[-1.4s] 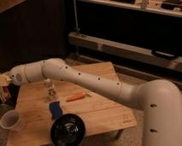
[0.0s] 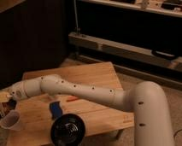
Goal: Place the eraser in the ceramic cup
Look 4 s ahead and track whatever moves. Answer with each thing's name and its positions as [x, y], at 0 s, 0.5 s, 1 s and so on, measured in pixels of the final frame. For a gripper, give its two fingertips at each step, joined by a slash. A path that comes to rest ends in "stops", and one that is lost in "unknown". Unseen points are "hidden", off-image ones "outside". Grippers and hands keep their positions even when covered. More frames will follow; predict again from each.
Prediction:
packaged eraser: [3, 105] [5, 108] [5, 110] [5, 111] [5, 112] [5, 111] stops
robot's right gripper: outside outside [0, 103]/outside outside outside outside [3, 100]/outside [9, 97]/outside [9, 97]/outside

